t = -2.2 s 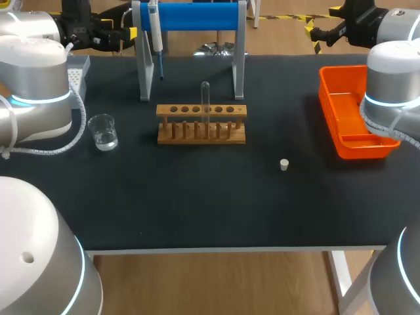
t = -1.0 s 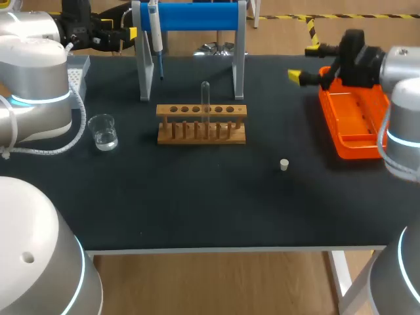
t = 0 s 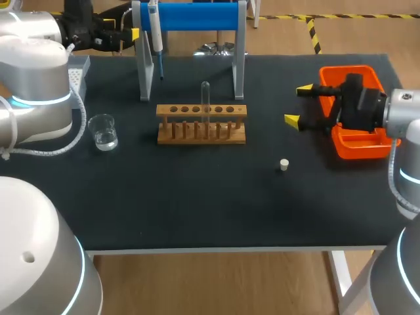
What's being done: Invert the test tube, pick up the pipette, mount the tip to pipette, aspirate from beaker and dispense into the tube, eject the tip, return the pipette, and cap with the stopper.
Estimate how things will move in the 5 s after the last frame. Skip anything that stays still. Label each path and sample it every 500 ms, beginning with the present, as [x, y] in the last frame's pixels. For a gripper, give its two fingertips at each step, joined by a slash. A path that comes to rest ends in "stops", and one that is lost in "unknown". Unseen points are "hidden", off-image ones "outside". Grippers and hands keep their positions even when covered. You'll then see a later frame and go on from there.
robot's left gripper: [116, 23]/[137, 31] [131, 43]/[153, 58] [145, 72]/[167, 90] stops
robot's right gripper: [283, 117]/[293, 93] [283, 117]/[294, 93] [284, 117]/[294, 93] [283, 117]/[294, 93] [273, 112]/[281, 87] [250, 102]/[250, 77] [230, 103]/[225, 80] [215, 104]/[210, 82] [205, 105]/[201, 84] [198, 103]/[196, 89] [197, 101]/[195, 91]

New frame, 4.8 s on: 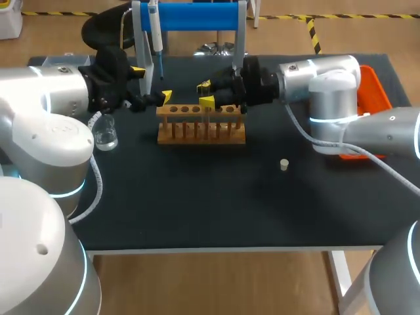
clear glass test tube: [205, 108] [205, 107] [205, 104] [205, 100] [205, 94] [205, 89] [213, 88] [218, 89] [224, 92] [229, 90] [234, 91]
robot's right gripper: [197, 101]/[195, 91] [196, 98]/[195, 94] [195, 96]/[194, 91] [196, 90]/[195, 85] [195, 83]/[195, 79] [195, 78]/[194, 74] [202, 74]/[202, 69] [213, 77]/[213, 72] [214, 76]/[214, 71] [218, 72]/[218, 71] [221, 71]/[222, 74]

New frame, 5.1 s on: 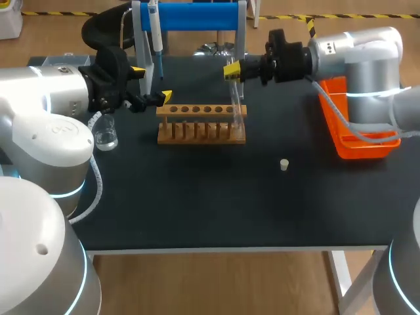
robot's left gripper: [146, 73]/[169, 92] [146, 73]/[169, 92] [146, 73]/[169, 92] [146, 73]/[169, 92] [146, 73]/[169, 92] [150, 60]/[172, 90] [160, 63]/[176, 98] [166, 59]/[173, 97] [170, 62]/[177, 99] [183, 68]/[187, 103] [194, 77]/[197, 109]

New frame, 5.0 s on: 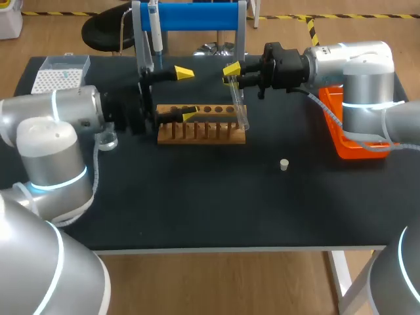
robot's left gripper: [194, 77]/[197, 109] [213, 81]/[213, 110] [236, 89]/[233, 117] [249, 92]/[244, 118] [252, 95]/[248, 119] [251, 100]/[248, 116] [250, 103]/[249, 114] stops
robot's right gripper: [221, 73]/[221, 79] [221, 73]/[221, 79] [221, 73]/[221, 79] [221, 73]/[221, 79] [221, 73]/[221, 79] [221, 73]/[221, 79] [221, 73]/[221, 79] [221, 72]/[221, 79] [222, 63]/[220, 89] [222, 62]/[220, 89] [233, 62]/[231, 86]

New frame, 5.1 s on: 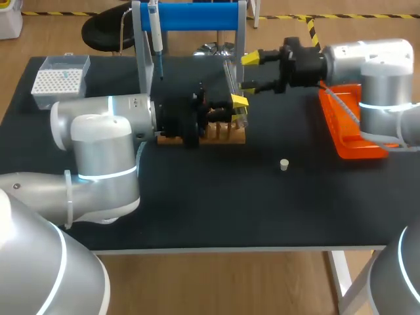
clear glass test tube: [236, 94] [236, 94] [235, 94] [230, 89] [221, 79] [214, 69] [218, 69] [213, 67] stops
robot's left gripper: [248, 106]/[247, 111] [248, 106]/[247, 111] [248, 106]/[247, 111] [239, 87]/[239, 95] [230, 70]/[230, 78] [225, 53]/[225, 60] [226, 55]/[226, 60] [220, 52]/[220, 57] stops
robot's right gripper: [240, 62]/[238, 85] [267, 73]/[264, 83] [271, 81]/[268, 85] [271, 81]/[269, 85] [271, 80]/[269, 85] [271, 81]/[269, 85] [271, 81]/[269, 85] [271, 81]/[269, 85] [271, 81]/[269, 85] [258, 100]/[262, 89] [245, 113]/[257, 97]

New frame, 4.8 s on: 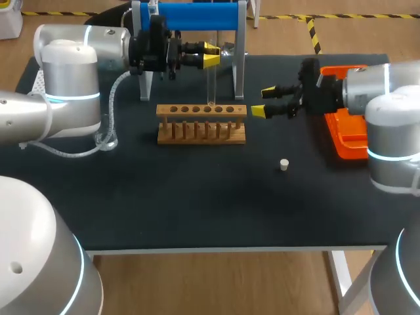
robot's right gripper: [251, 109]/[259, 95] [239, 120]/[252, 102] [230, 129]/[244, 109] [225, 131]/[241, 110] [220, 132]/[237, 111] stops

